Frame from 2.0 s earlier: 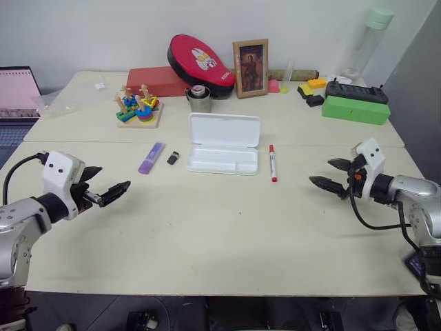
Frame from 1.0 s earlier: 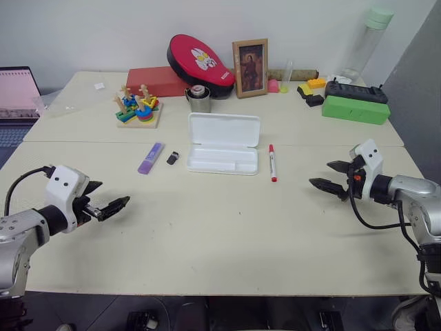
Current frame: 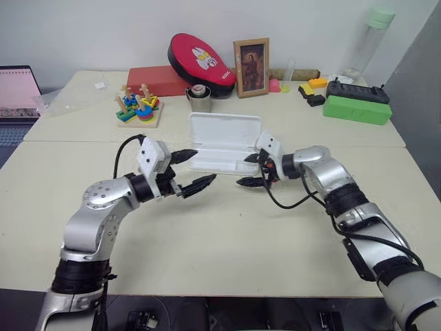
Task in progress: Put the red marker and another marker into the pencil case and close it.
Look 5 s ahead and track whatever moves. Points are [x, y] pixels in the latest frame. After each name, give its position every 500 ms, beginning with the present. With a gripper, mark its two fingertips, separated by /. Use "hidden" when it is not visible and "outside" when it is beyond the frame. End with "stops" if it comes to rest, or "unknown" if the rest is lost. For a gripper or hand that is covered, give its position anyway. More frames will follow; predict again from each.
white plastic pencil case: [224, 144] [222, 147] [218, 153] [209, 188] stops
red and white marker: hidden [273, 163] [273, 163] [273, 163] [273, 163] [273, 163] [274, 163] [271, 161] [254, 107] [197, 194] [205, 199]
left gripper: [198, 152]/[216, 175] [202, 148]/[221, 172] [198, 152]/[218, 174] [183, 175]/[203, 197] [187, 171]/[207, 193] [228, 160]/[248, 186] [249, 143]/[269, 170] [245, 136]/[267, 159] [194, 147]/[218, 171] [153, 188]/[178, 207] [151, 182]/[176, 201]
right gripper: [244, 160]/[236, 182] [234, 172]/[230, 186] [229, 179]/[227, 184] [229, 210]/[228, 218] [231, 189]/[228, 214] [273, 167]/[258, 184] [280, 163]/[266, 172] [276, 161]/[270, 165] [264, 110]/[256, 119] [210, 191]/[209, 199] [214, 182]/[213, 201]

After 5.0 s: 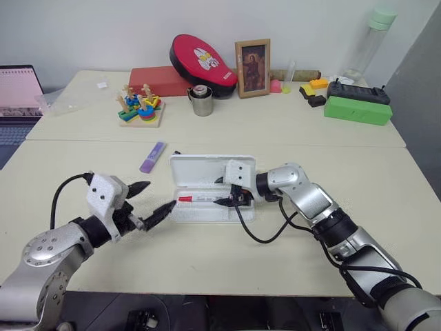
purple highlighter: [151, 158] [151, 158] [151, 158] [157, 143] [163, 128] [190, 153] [202, 216] [198, 215] stops
left gripper: [151, 182]/[176, 201] [107, 166]/[139, 172] [135, 163]/[163, 170] [142, 149]/[164, 156] [150, 134]/[166, 143] [178, 155]/[186, 168] [193, 210]/[195, 225] [188, 207]/[189, 223] [194, 195]/[195, 215] [194, 149]/[207, 177] [133, 137]/[162, 146]
right gripper: [214, 182]/[213, 201] [204, 119]/[194, 154] [211, 109]/[196, 143] [223, 114]/[210, 148] [235, 119]/[224, 152] [252, 136]/[245, 171] [259, 158]/[252, 193] [259, 163]/[252, 198] [259, 161]/[251, 196] [257, 142]/[246, 176] [249, 88]/[229, 117]

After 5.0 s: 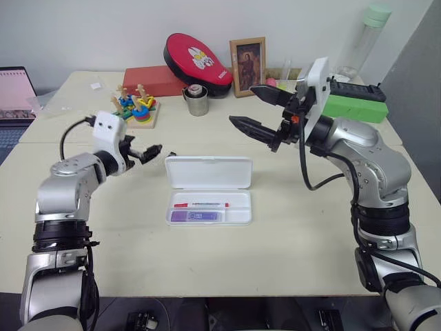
small black eraser: [173, 158] [173, 158] [170, 158] [168, 159] [196, 138] [239, 190] [242, 209] [238, 216] stops
left gripper: [133, 137]/[162, 146] [156, 148]/[175, 159] [165, 154]/[174, 162] [166, 156]/[172, 161] [194, 137]/[200, 142] [239, 187]/[242, 195] [244, 203]/[246, 214] [242, 194]/[245, 212] [231, 146]/[247, 173] [164, 138]/[191, 157] [164, 151]/[190, 170]
right gripper: [249, 88]/[229, 117] [243, 85]/[223, 118] [243, 85]/[223, 118] [242, 86]/[223, 119] [259, 113]/[245, 148] [270, 139]/[260, 175] [272, 145]/[260, 179] [271, 140]/[258, 173] [260, 119]/[245, 146] [233, 123]/[223, 136] [227, 158]/[226, 161]

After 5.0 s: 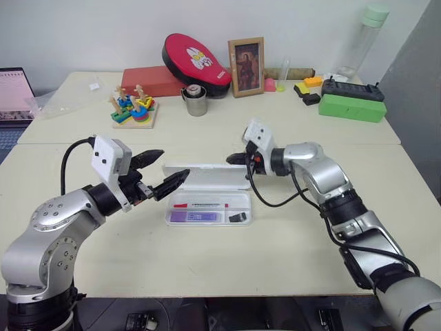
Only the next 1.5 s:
white plastic pencil case: [209, 196] [207, 207] stops
left gripper: [164, 151]/[190, 170] [167, 154]/[192, 174] [170, 161]/[194, 179] [109, 162]/[140, 173]
right gripper: [227, 158]/[226, 161] [222, 197]/[220, 200] [227, 203]/[227, 206] [291, 155]/[283, 170]

